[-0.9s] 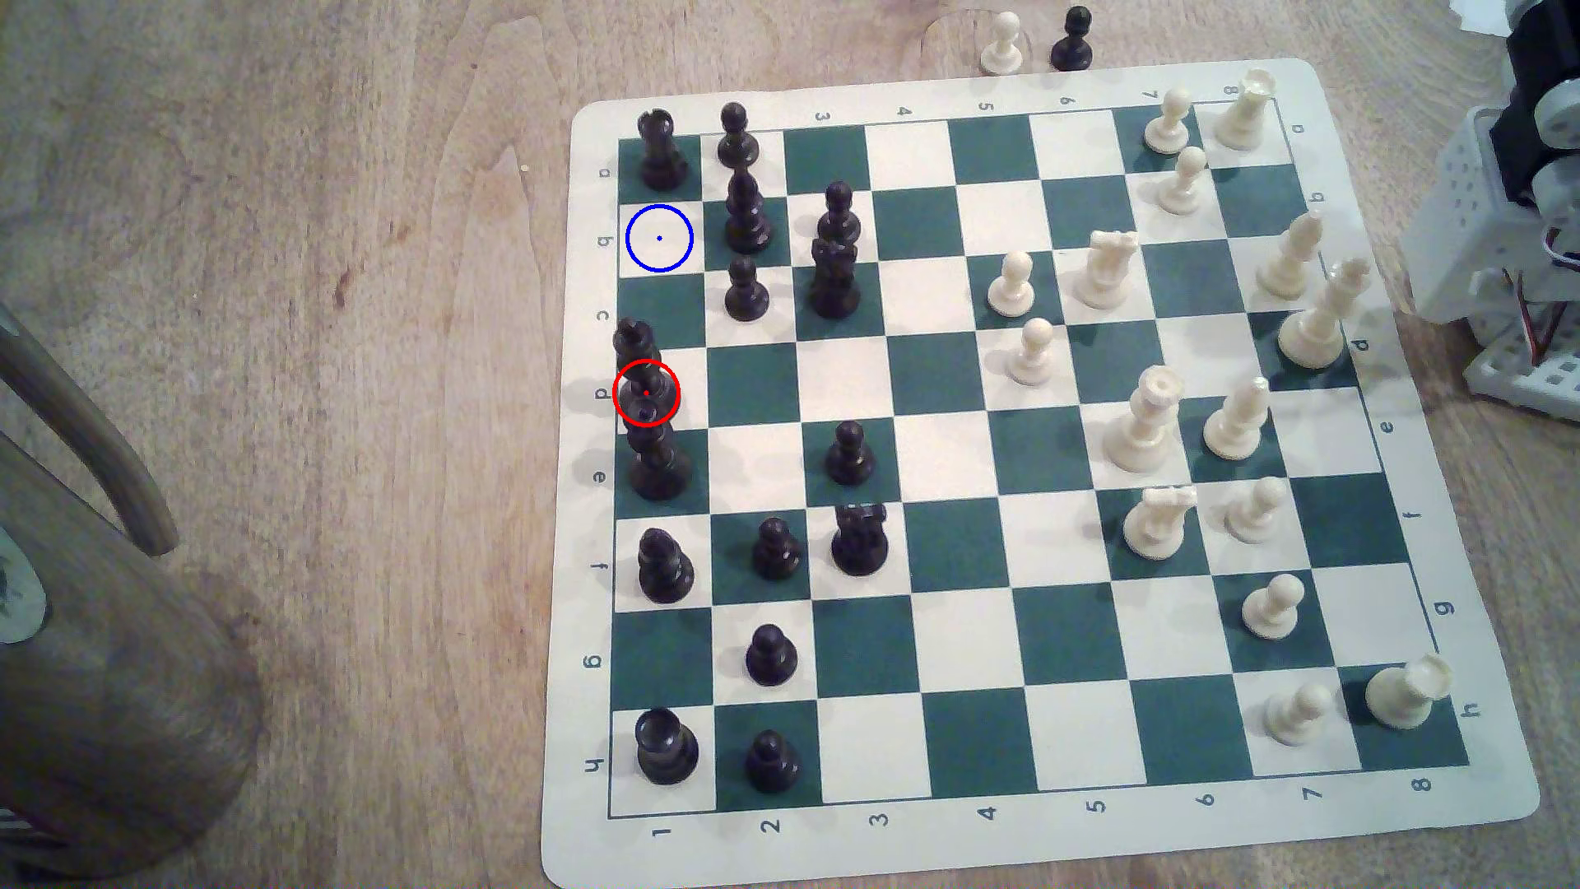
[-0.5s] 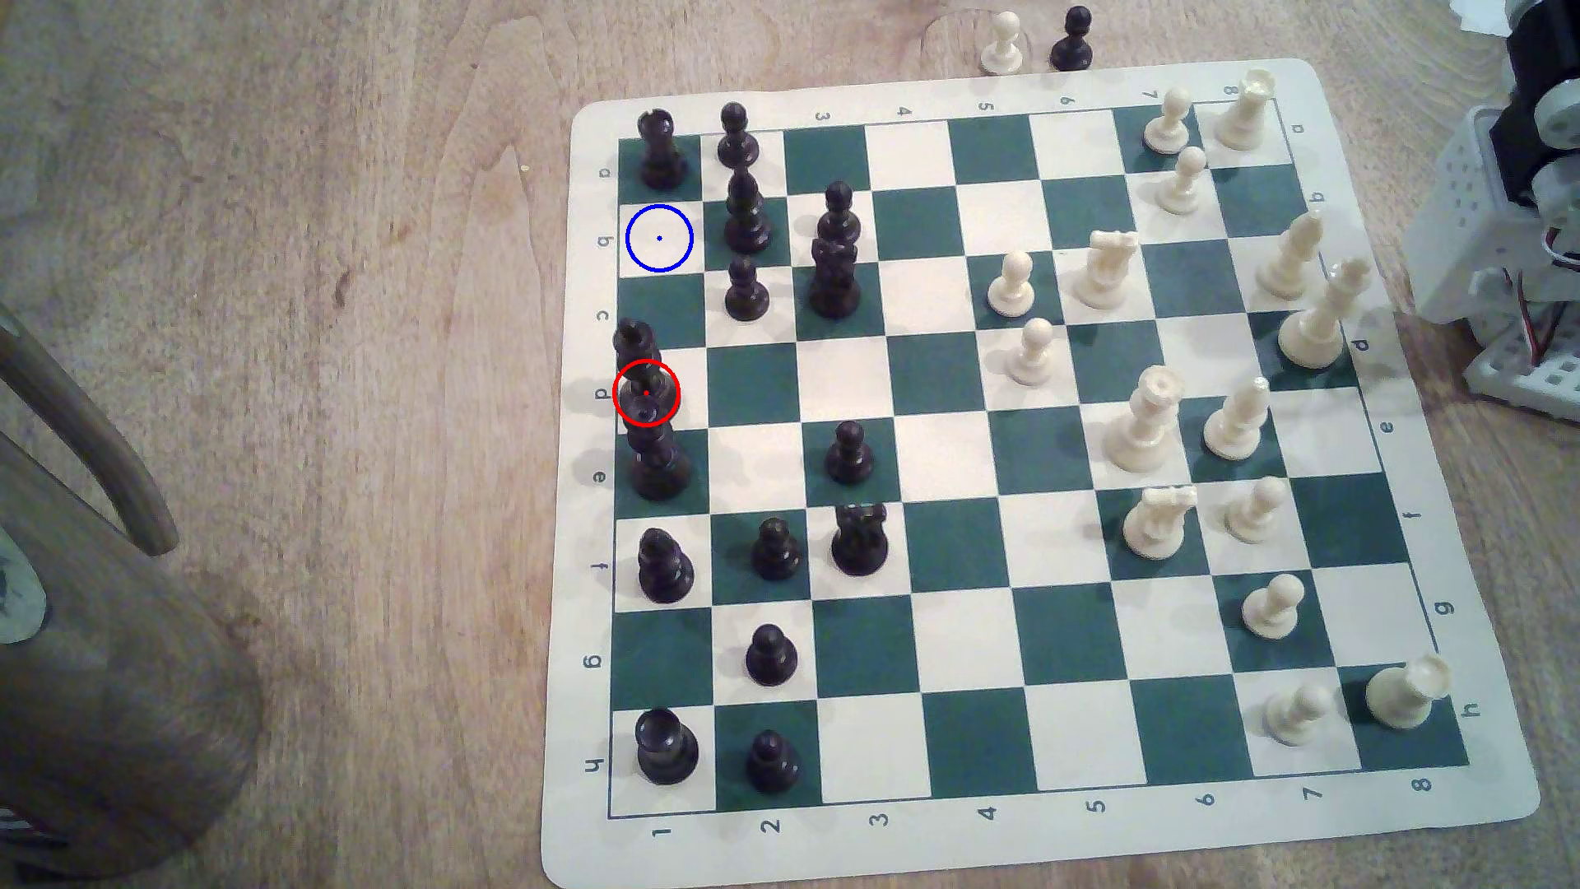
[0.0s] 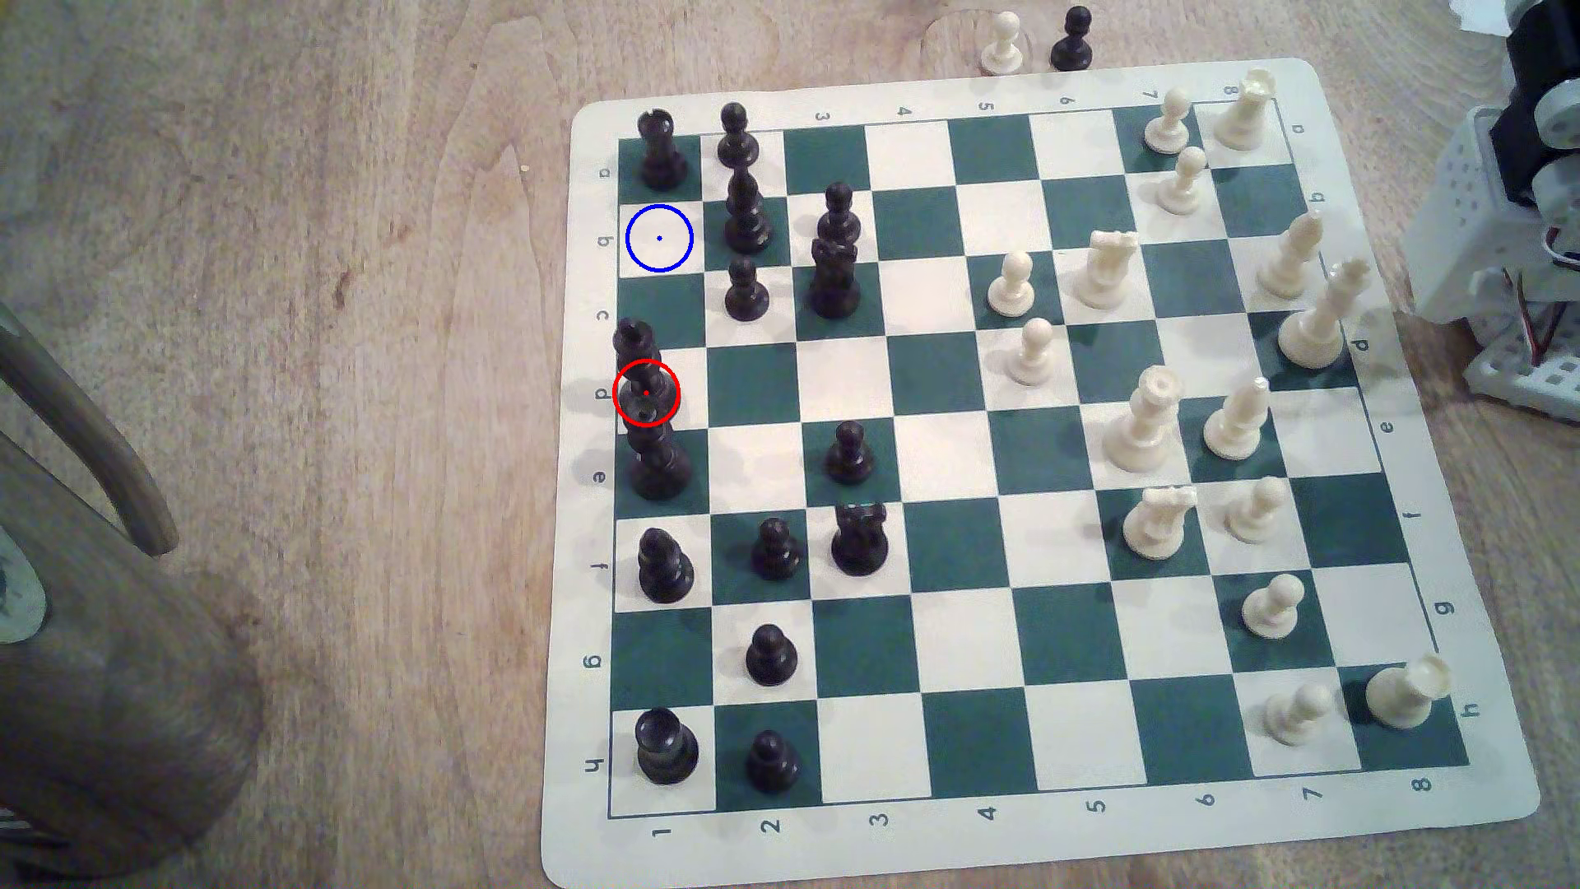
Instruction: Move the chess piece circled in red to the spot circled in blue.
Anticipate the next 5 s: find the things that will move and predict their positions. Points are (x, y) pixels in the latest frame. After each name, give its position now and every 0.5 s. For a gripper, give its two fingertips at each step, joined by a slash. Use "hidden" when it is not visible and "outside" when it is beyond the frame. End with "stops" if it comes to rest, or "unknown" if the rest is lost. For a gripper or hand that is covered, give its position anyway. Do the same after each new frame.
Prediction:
gripper: outside outside (1035, 110)/(1035, 110) (859, 236)/(860, 238) (660, 279)/(656, 293) (615, 306)/(606, 331) (632, 325)/(624, 353) (631, 311)/(619, 351) (630, 314)/(618, 351) (634, 324)/(622, 360) (632, 327)/(628, 339)

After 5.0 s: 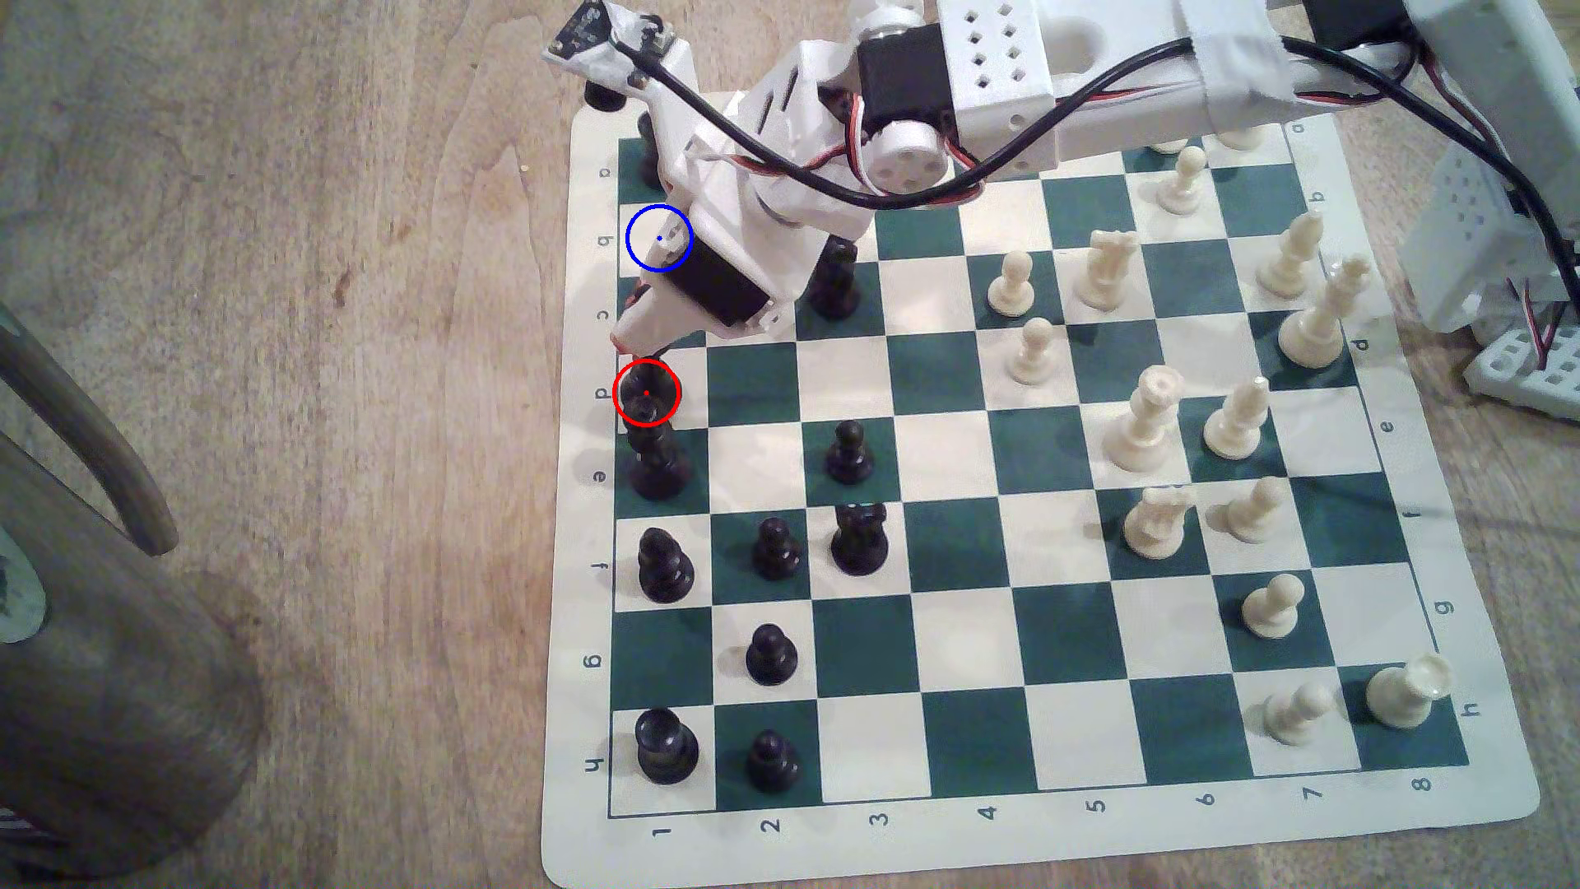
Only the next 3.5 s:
tall black chess piece: (642, 373) (625, 333) (632, 151) (664, 188) (649, 183) (649, 210) stops
gripper: (632, 327)/(628, 339) (607, 286)/(603, 299) (616, 101)/(612, 114) (642, 148)/(638, 161) (629, 145)/(625, 158) (626, 172)/(622, 185) (625, 177)/(622, 190) (627, 180)/(616, 218)

